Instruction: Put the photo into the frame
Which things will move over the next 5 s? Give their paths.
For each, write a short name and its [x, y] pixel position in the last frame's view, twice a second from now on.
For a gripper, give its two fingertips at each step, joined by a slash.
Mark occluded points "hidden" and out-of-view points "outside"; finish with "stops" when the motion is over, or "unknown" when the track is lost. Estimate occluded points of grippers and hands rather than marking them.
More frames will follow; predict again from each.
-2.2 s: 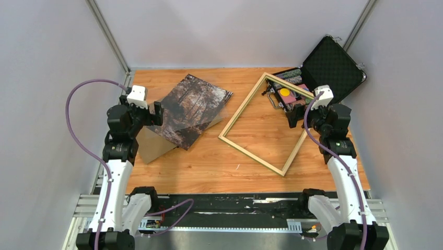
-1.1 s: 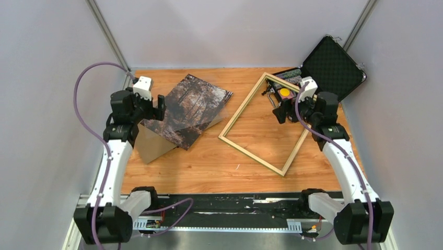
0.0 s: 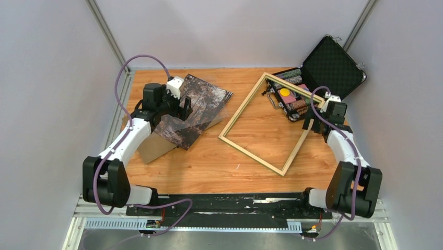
light wooden picture frame: [272, 122] [272, 121] [269, 120] [265, 121] [257, 121] [252, 121] [261, 122] stops
robot's left gripper: [177, 102]/[193, 110] [177, 105]/[192, 113] [180, 109]/[194, 119] [179, 109]/[194, 119] [178, 110]/[193, 120] [176, 110]/[191, 120] [176, 109]/[191, 119] [175, 108]/[190, 118] [163, 105]/[179, 112] [152, 97]/[168, 101] [158, 87]/[173, 89]
robot's right gripper: [304, 124]/[323, 128] [299, 129]/[312, 133] [300, 127]/[304, 128] [298, 115]/[302, 116] [288, 111]/[291, 112] [281, 111]/[285, 112] [293, 115]/[297, 116] [290, 115]/[305, 118] [256, 95]/[273, 91] [213, 120]/[224, 109] [208, 128]/[217, 116]

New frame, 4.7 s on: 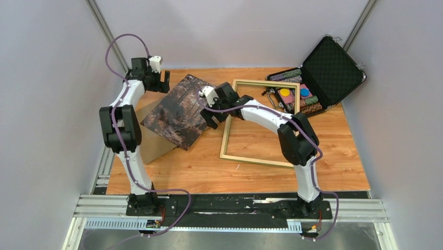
clear plastic sheet: [185, 110] [185, 110] [185, 110] [185, 110] [183, 112] [180, 117] stops
robot's left gripper: [153, 86]/[169, 89] [161, 81]/[175, 83] [164, 82]/[178, 82] [165, 86]/[178, 86] [162, 94]/[174, 94] [155, 101]/[167, 102] [153, 113]/[166, 112] [148, 114]/[162, 113] [149, 112]/[163, 110] [151, 113]/[164, 111] [150, 106]/[163, 104]
robot's right gripper: [209, 125]/[219, 113] [208, 129]/[217, 117] [208, 128]/[217, 116] [211, 130]/[220, 117] [213, 127]/[222, 115] [216, 119]/[224, 107] [216, 109]/[226, 97] [214, 101]/[227, 93] [209, 100]/[221, 99] [207, 106]/[218, 106] [207, 107]/[218, 109]

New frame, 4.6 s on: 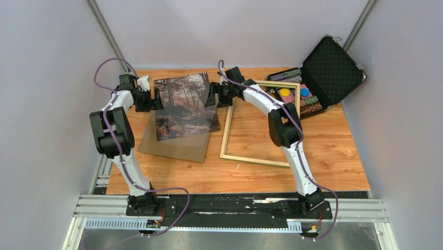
clear plastic sheet: [180, 119] [180, 119] [180, 119] [180, 118] [181, 118] [181, 118] [181, 116] [181, 113] [181, 109] [181, 105] [180, 98]
robot's left gripper: [150, 110]/[164, 109] [150, 106]/[164, 104] [154, 109]/[166, 107] [156, 108]/[167, 107] [157, 108]/[168, 106] [158, 105]/[168, 103] [163, 102]/[170, 97] [167, 104]/[171, 101] [168, 104]/[168, 104] [168, 99]/[168, 99] [167, 92]/[167, 92]
robot's right gripper: [207, 106]/[218, 107] [207, 108]/[218, 109] [207, 108]/[219, 109] [207, 108]/[218, 110] [207, 109]/[218, 110] [207, 108]/[218, 110] [208, 108]/[219, 109] [205, 109]/[216, 110] [204, 109]/[216, 110] [208, 97]/[221, 98] [215, 91]/[228, 91]

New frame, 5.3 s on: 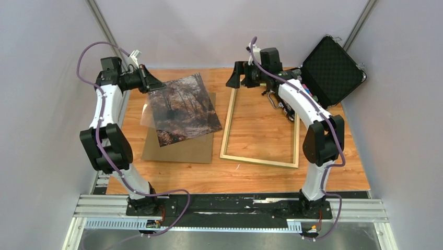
light wooden picture frame: [263, 122] [263, 122] [263, 122] [263, 122] [263, 122] [260, 121] [256, 120] [246, 121] [234, 127] stops
clear plastic sheet: [179, 94] [181, 84] [189, 84] [199, 83] [213, 84] [218, 82] [219, 78] [216, 80] [213, 76] [214, 89] [219, 96]
robot's left gripper: [167, 85]/[167, 85] [173, 74]/[173, 74] [183, 75]/[183, 75] [187, 79]/[187, 79] [200, 79]/[200, 79] [201, 79]/[201, 79] [200, 79]/[200, 79] [197, 79]/[197, 79] [193, 79]/[193, 79] [193, 86]/[193, 86] [196, 92]/[196, 92]
robot's right gripper: [228, 84]/[242, 83] [266, 88]/[282, 88] [297, 93]/[313, 96] [294, 102]/[305, 104] [295, 102]/[300, 103] [295, 102]/[297, 102] [289, 101]/[291, 102] [281, 101]/[283, 101] [263, 103]/[265, 103] [259, 106]/[261, 106] [258, 102]/[266, 103]

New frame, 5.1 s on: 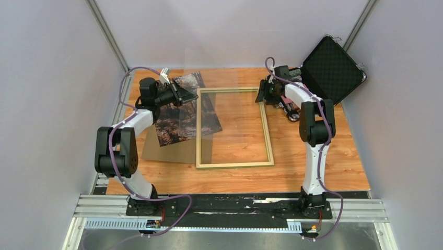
clear plastic sheet: [221, 97] [228, 110] [232, 117] [233, 119] [233, 119] stops
robot's left gripper: [198, 96]/[198, 96] [207, 104]/[207, 104] [213, 109]/[213, 109] [218, 111]/[218, 111] [218, 112]/[218, 112] [219, 114]/[219, 114] stops
robot's right gripper: [257, 102]/[266, 103] [266, 99]/[274, 102] [266, 107]/[274, 110] [267, 109]/[274, 112] [266, 109]/[273, 112] [266, 110]/[273, 113] [265, 111]/[272, 113] [264, 113]/[271, 116] [261, 116]/[268, 118] stops

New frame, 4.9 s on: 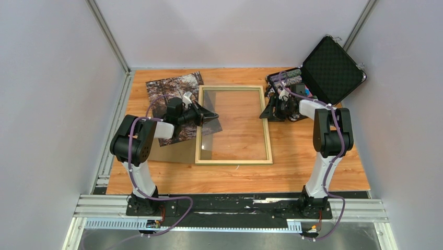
robot's left gripper: [219, 115]/[219, 115] [218, 117]/[218, 117] [218, 120]/[218, 119] [217, 121]/[219, 119] [217, 122]/[219, 119] [216, 122]/[219, 119] stops
robot's right gripper: [260, 117]/[267, 120] [259, 117]/[266, 120] [260, 117]/[266, 120] [260, 117]/[267, 120] [260, 117]/[267, 120] [260, 116]/[269, 119] [258, 101]/[267, 103] [235, 103]/[244, 100] [227, 114]/[235, 110] [227, 119]/[235, 114] [227, 119]/[235, 115]

